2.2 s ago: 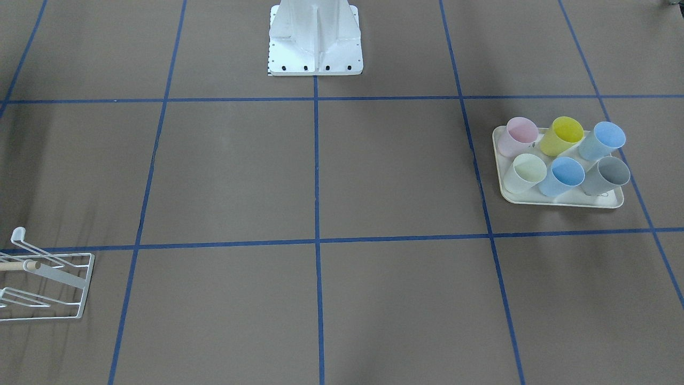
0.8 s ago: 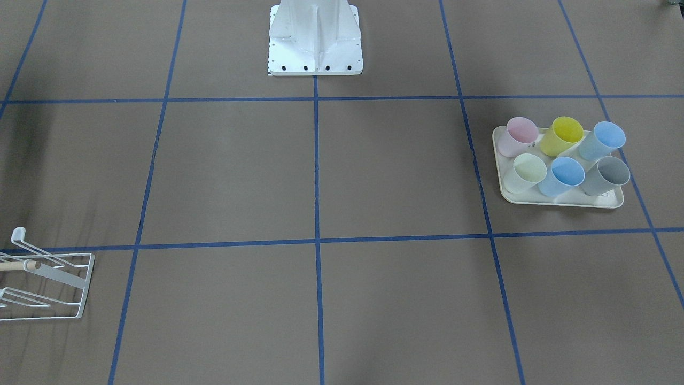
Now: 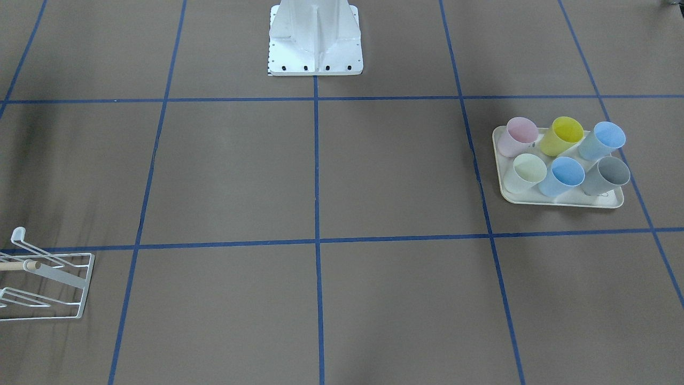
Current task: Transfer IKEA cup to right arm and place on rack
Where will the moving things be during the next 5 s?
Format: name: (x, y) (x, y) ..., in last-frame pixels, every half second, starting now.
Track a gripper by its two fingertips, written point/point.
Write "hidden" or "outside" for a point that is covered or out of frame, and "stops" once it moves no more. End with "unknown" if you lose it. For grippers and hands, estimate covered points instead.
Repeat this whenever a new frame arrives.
grey cup: (606, 175) (606, 175) (606, 175) (606, 175) (606, 175) (606, 175) (607, 175) (616, 172) (662, 189) (646, 161) (578, 122)
robot's left gripper: outside outside (680, 177)/(641, 170) (657, 177)/(620, 170) (641, 179)/(619, 174) (633, 179)/(618, 175) (624, 177)/(623, 177) (640, 175)/(639, 174) outside (681, 162)/(680, 162) (609, 116)/(609, 115)
robot's right gripper: outside (0, 154)/outside (58, 150)/(12, 165) (66, 149)/(21, 164) (66, 148)/(22, 163) (66, 148)/(22, 163) (66, 149)/(21, 164) (81, 153)/(36, 172) (127, 157)/(84, 187) (161, 149)/(121, 186) (220, 126)/(185, 165)

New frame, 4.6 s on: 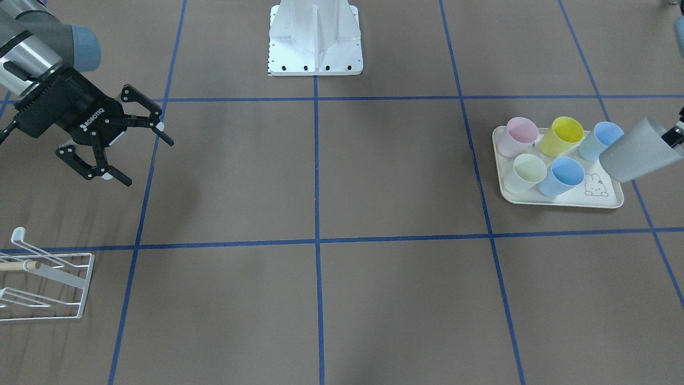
grey cup: (639, 152) (558, 112) (484, 77) (428, 52) (385, 42) (365, 39) (357, 39) (352, 41) (348, 42) stops
robot's left gripper: (667, 149)/(666, 149) (588, 109)/(587, 108) (507, 77)/(507, 76) (456, 55)/(455, 54) (404, 44)/(403, 43) (390, 42)/(389, 42) (385, 43)/(384, 42) (378, 45)/(377, 44) (376, 45)/(375, 45) stops
robot's right gripper: (172, 146)/(133, 183) (237, 118)/(203, 158) (282, 88)/(250, 135) (298, 67)/(275, 113) (311, 61)/(294, 103) (317, 56)/(302, 96) (325, 49)/(312, 87) (333, 41)/(320, 80) (335, 40)/(322, 78) (338, 39)/(326, 75) (340, 40)/(330, 73)

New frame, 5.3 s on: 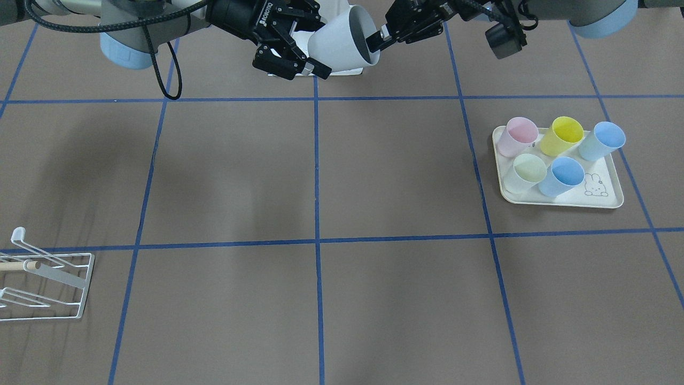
grey cup: (343, 40) (342, 41) (341, 43) (318, 68) (272, 119) (237, 158) hidden hidden hidden hidden hidden
robot's left gripper: (371, 47)/(370, 47) (370, 46)/(369, 45) (381, 46)/(364, 34) (425, 67)/(403, 50) (502, 108)/(481, 90) (575, 128)/(550, 112) (645, 143)/(612, 129) (662, 145)/(628, 133) (666, 141)/(632, 129) (669, 134)/(638, 121) (670, 134)/(638, 121)
robot's right gripper: (340, 40)/(331, 72) (339, 41)/(330, 72) (338, 42)/(329, 73) (326, 64)/(314, 95) (274, 118)/(249, 148) (177, 175)/(139, 203) (30, 210)/outside outside outside outside outside

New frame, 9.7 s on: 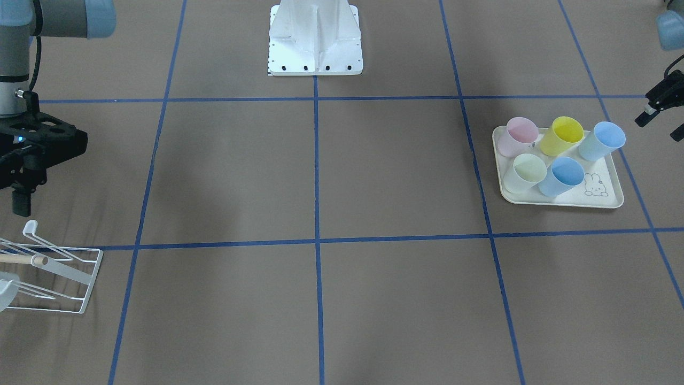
light blue cup: (602, 141) (602, 141) (602, 141) (602, 141) (602, 141) (602, 141) (602, 141) (601, 142) (601, 142) (610, 145) (626, 150)
robot's left gripper: (672, 139)/(639, 125) (683, 145)/(648, 134) (679, 145)/(644, 136) (657, 139)/(621, 133) (647, 134)/(614, 128) (634, 135)/(613, 131) (628, 137)/(613, 135) (623, 143)/(616, 141) (620, 144)/(618, 144) (622, 144)/(621, 144) (648, 150)/(647, 149)
robot's right gripper: (21, 217)/outside (151, 175)/(96, 195) (244, 135)/(198, 153) (271, 116)/(227, 132) (275, 114)/(231, 129) (273, 115)/(229, 130) (273, 116)/(229, 131) (272, 117)/(229, 131) (273, 117)/(229, 132) (275, 116)/(232, 131) (294, 118)/(250, 135)

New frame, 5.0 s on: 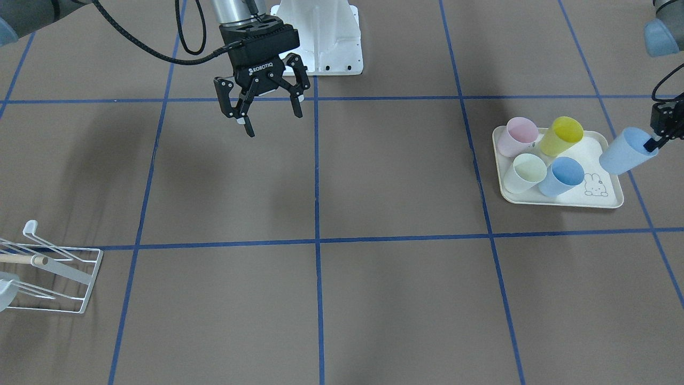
light blue cup: (627, 151) (585, 133) (542, 116) (501, 101) (463, 89) (439, 82) (428, 78) (414, 75) (403, 75) (392, 76) (386, 76)
robot's left gripper: (649, 150)/(648, 150) (630, 146)/(630, 146) (588, 117)/(588, 116) (505, 101)/(504, 101) (473, 88)/(473, 88) (462, 82)/(461, 82) (450, 80)/(449, 80) (437, 74)/(436, 74) (430, 73)/(430, 73) (415, 77)/(415, 77) (407, 79)/(407, 79)
robot's right gripper: (296, 118)/(253, 135) (312, 122)/(269, 138) (342, 124)/(307, 145) (366, 102)/(339, 130) (378, 88)/(355, 118) (384, 76)/(365, 105) stops

